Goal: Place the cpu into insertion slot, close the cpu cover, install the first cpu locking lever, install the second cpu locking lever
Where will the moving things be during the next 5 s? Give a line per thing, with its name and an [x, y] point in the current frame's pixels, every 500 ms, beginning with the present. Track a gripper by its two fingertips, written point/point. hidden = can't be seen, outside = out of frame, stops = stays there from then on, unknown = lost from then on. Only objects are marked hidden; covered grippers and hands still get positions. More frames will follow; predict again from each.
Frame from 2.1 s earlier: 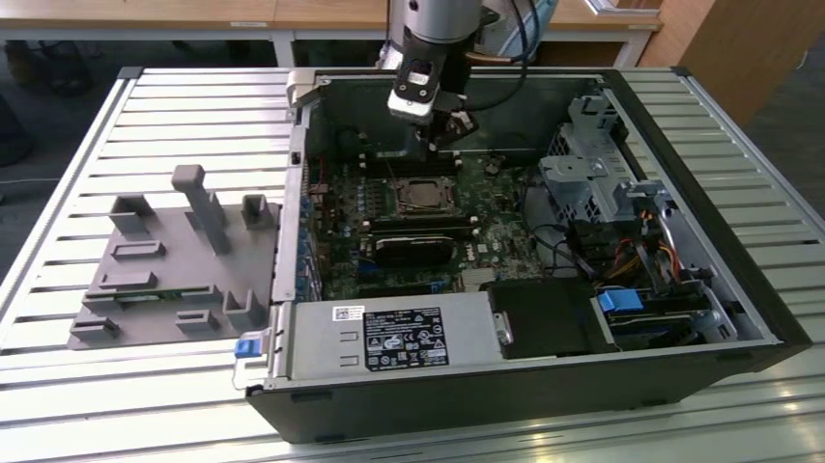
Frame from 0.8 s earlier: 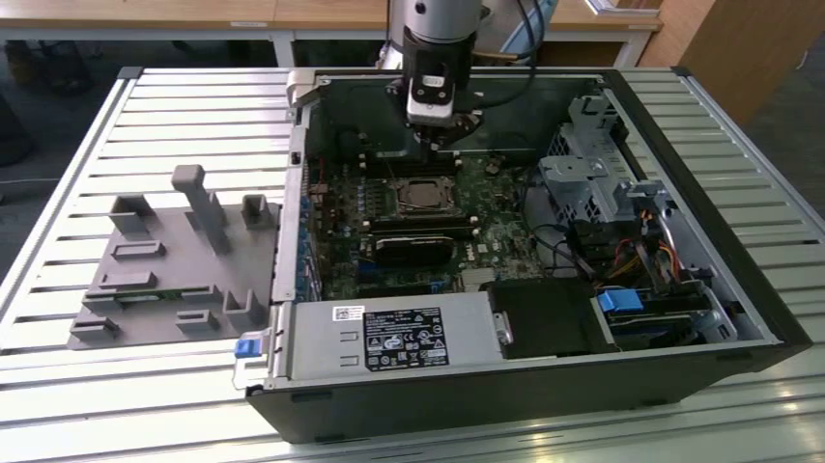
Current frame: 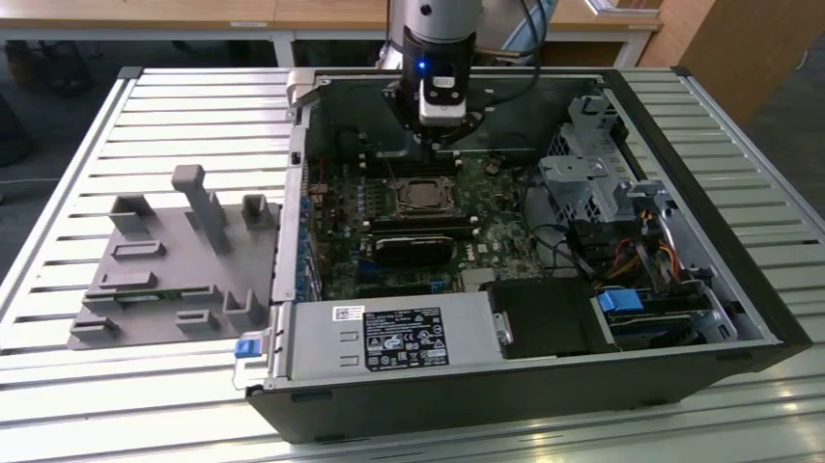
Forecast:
gripper: [431, 180]/[431, 179] [431, 179]/[430, 179] [431, 179]/[430, 179] [431, 179]/[430, 179] [430, 179]/[430, 179] [430, 179]/[429, 179] [430, 179]/[429, 179] [429, 176]/[428, 176] [426, 175]/[425, 175] [418, 176]/[417, 176] [413, 177]/[412, 177]

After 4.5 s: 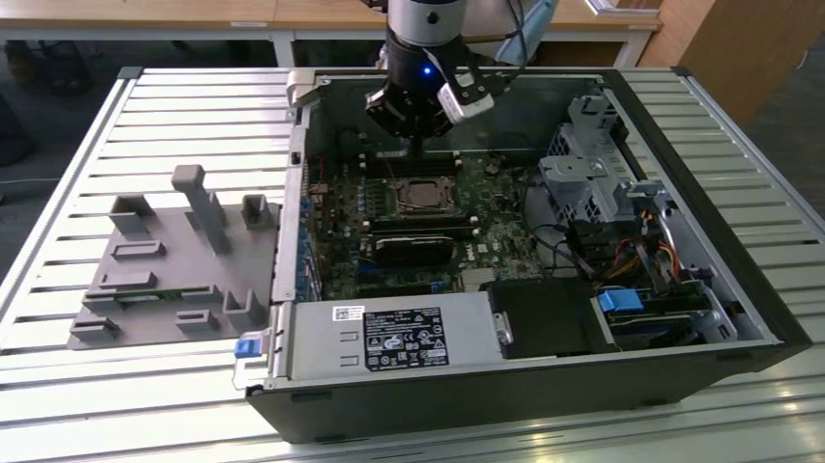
gripper: [418, 176]/[417, 176] [413, 177]/[412, 177] [404, 178]/[403, 178] [398, 179]/[398, 179] [390, 180]/[389, 180] [384, 181]/[383, 181] [379, 182]/[378, 182] [377, 180]/[376, 180] stops

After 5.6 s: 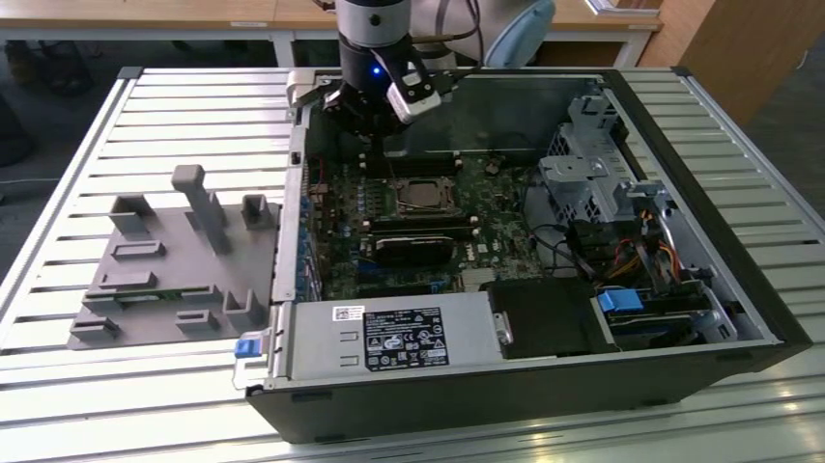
metal CPU locking lever: [391, 167] [395, 166] [399, 166] [402, 167] [405, 167] stops
gripper: [379, 175]/[378, 175] [390, 174]/[389, 174] [403, 173]/[402, 173] [410, 172]/[410, 172] [410, 170]/[409, 171] [411, 172]/[410, 172] [414, 174]/[413, 174] [416, 174]/[416, 174] [419, 175]/[418, 175] stops

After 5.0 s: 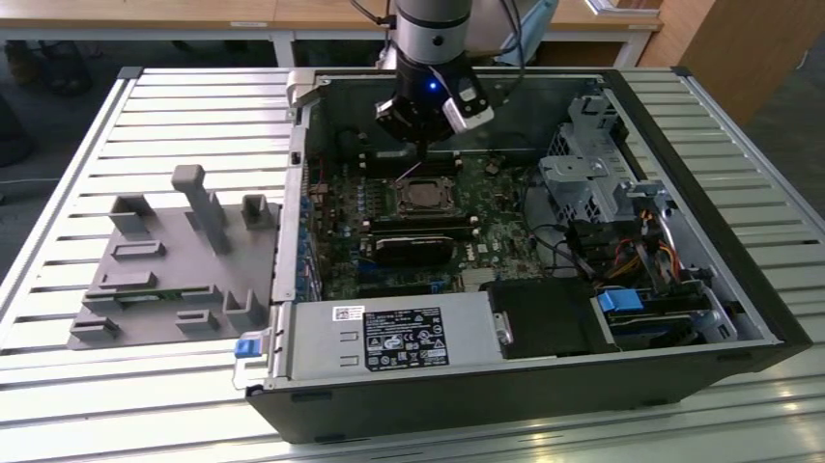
gripper: [423, 176]/[422, 176] [426, 177]/[425, 177] [429, 178]/[428, 178] [431, 180]/[430, 180] [432, 182]/[432, 182] [434, 184]/[433, 184] [435, 186]/[434, 186] stops

